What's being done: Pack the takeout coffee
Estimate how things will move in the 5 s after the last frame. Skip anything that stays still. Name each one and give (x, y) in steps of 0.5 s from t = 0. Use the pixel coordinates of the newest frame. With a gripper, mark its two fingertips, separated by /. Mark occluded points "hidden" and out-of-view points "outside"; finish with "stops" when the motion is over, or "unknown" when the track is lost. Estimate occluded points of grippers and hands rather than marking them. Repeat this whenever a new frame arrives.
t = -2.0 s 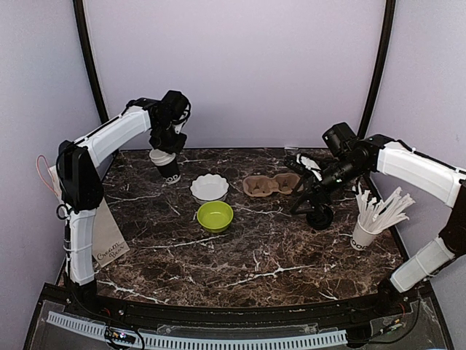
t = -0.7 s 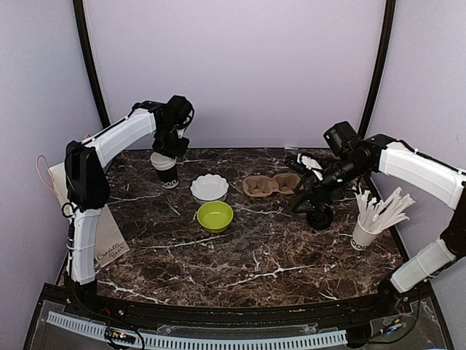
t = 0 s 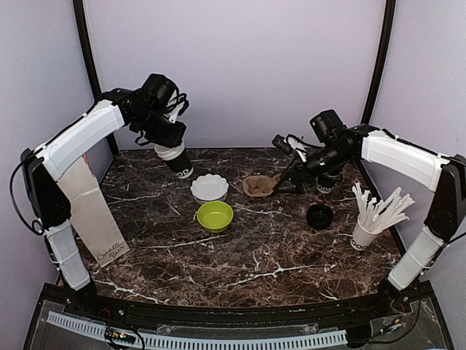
black paper coffee cup: (175, 159) (230, 186) (232, 186) (233, 186) (234, 191) (241, 198) (244, 204) (249, 223) (252, 241) (255, 248) (257, 251)
black paper coffee cup: (177, 162) (232, 190) (233, 190) (234, 190) (237, 208) (245, 220) (245, 221) hidden hidden hidden hidden
robot's left gripper: (181, 144)/(182, 144) (228, 176)/(228, 176) (236, 180)/(237, 181) (235, 179)/(236, 179) (240, 187)/(241, 187) (248, 196)/(248, 196) (248, 194)/(249, 194) (263, 188)/(263, 188) (253, 242)/(253, 242) (261, 249)/(261, 250) (262, 236)/(267, 252)
robot's right gripper: (274, 191)/(282, 179) (250, 171)/(259, 171) (243, 172)/(250, 176) (244, 179)/(251, 184) (248, 186)/(261, 190) (254, 191)/(268, 191) (257, 189)/(271, 188) (277, 162)/(292, 159) (285, 160)/(299, 155) stops

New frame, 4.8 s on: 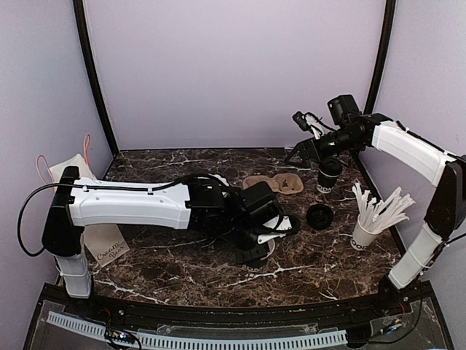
black paper coffee cup: hidden (245, 218) (244, 217) (242, 217) (245, 213) (223, 170) (189, 153) (180, 158) (179, 164) stops
robot's left gripper: (261, 245)/(263, 255) (250, 189)/(261, 201) (229, 193)/(242, 197) (225, 202)/(231, 205) (230, 203)/(231, 203) (218, 154)/(218, 154) (172, 144)/(172, 144) (169, 155)/(169, 155) (164, 152)/(175, 152) (194, 143)/(214, 151) (191, 136)/(208, 145)
robot's right gripper: (286, 162)/(301, 155) (286, 163)/(301, 156) (289, 160)/(304, 152) (289, 161)/(304, 152) (290, 162)/(305, 154) (294, 163)/(309, 153) (295, 170)/(308, 155) (297, 212)/(305, 190) (301, 216)/(308, 193) (312, 228)/(316, 206) (317, 232)/(319, 210)

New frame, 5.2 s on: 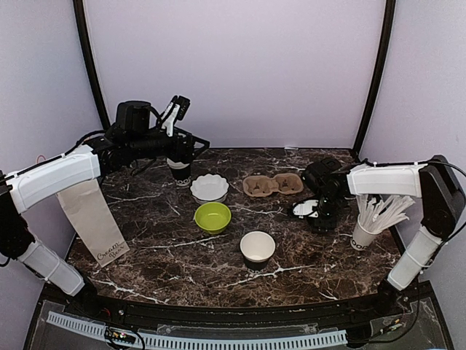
black plastic lid: (322, 219) (322, 217) (321, 216) (320, 215) (320, 215) (321, 215) (321, 215) (322, 215) (322, 214) (299, 179) (280, 141)
robot's left gripper: (192, 137)/(209, 146) (194, 141)/(211, 150) (195, 142)/(211, 152) (198, 145)/(214, 156) (199, 147)/(215, 159) (199, 147)/(215, 159) (200, 149)/(216, 161) (201, 151)/(217, 164) (202, 153)/(218, 165) (208, 159)/(224, 178) (231, 137)/(250, 172)
robot's right gripper: (320, 232)/(321, 211) (321, 226)/(322, 214) (321, 225)/(322, 218) (320, 218)/(321, 216) (320, 224)/(322, 215) (321, 227)/(322, 220) (322, 225)/(322, 223) (322, 224)/(323, 222) (326, 217)/(326, 216) (299, 187)/(299, 186) (280, 144)/(279, 144)

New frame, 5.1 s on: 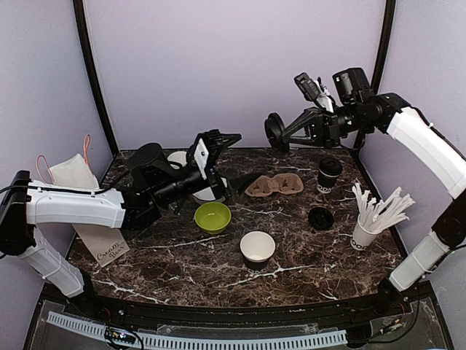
black plastic lid: (276, 132) (275, 132) (275, 132) (272, 136) (263, 145) (252, 162) (247, 211) (254, 233) (257, 237) stops
robot's left gripper: (239, 136)/(259, 172) (250, 124)/(273, 153) (261, 124)/(280, 150) (266, 124)/(283, 147) (268, 132)/(283, 154) (238, 153)/(249, 175) (247, 201)/(254, 224) (253, 221)/(257, 245) (254, 224)/(257, 247) (255, 227)/(258, 251) (256, 227)/(259, 250)
robot's right gripper: (283, 138)/(282, 137) (283, 136)/(282, 135) (283, 136)/(282, 136) (284, 137)/(283, 136) (292, 139)/(285, 133) (296, 166)/(302, 160) (287, 190)/(294, 185) (287, 200)/(295, 195) (288, 203)/(295, 198) stops

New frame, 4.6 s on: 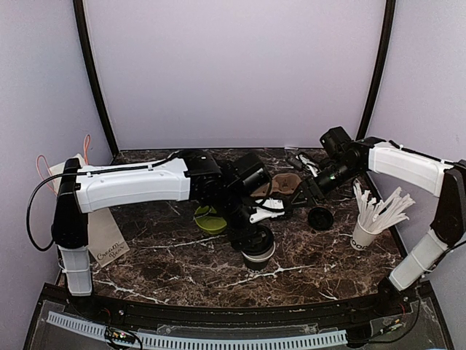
robot's left gripper: (255, 227)/(258, 250) (256, 227)/(259, 251) (257, 229)/(260, 254) (260, 230)/(263, 256) (235, 193)/(251, 217) (220, 237)/(234, 240) (231, 238)/(243, 238) (235, 238)/(247, 239) (236, 236)/(247, 237) (232, 234)/(242, 234) (234, 240)/(242, 240)
robot's right gripper: (288, 206)/(295, 200) (288, 207)/(295, 201) (287, 208)/(294, 203) (288, 209)/(295, 204) (290, 207)/(296, 201) (284, 228)/(286, 226) (279, 238)/(281, 237) (277, 239)/(280, 237) (274, 241)/(277, 239) stops

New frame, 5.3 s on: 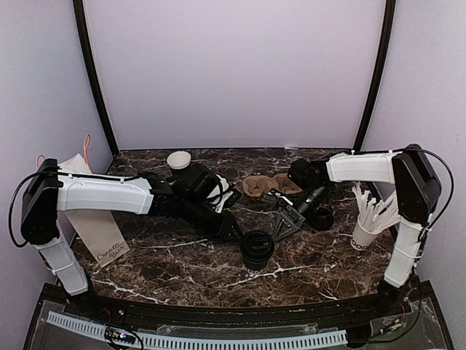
robot's left gripper: (236, 241)/(243, 241) (236, 242)/(243, 242) (233, 222)/(246, 223) (239, 224)/(250, 226) (240, 226)/(249, 228) (233, 223)/(242, 224) (235, 228)/(244, 229) (237, 232)/(244, 233) (237, 235)/(241, 236) (235, 236)/(239, 236) (232, 221)/(243, 223)
robot's right gripper: (273, 241)/(276, 240) (272, 240)/(276, 241) (276, 229)/(279, 225) (278, 248)/(282, 239) (272, 236)/(278, 230) (273, 229)/(279, 223) (273, 254)/(276, 247) (271, 252)/(274, 246) (270, 252)/(276, 247) (278, 222)/(287, 218) (279, 211)/(286, 204)

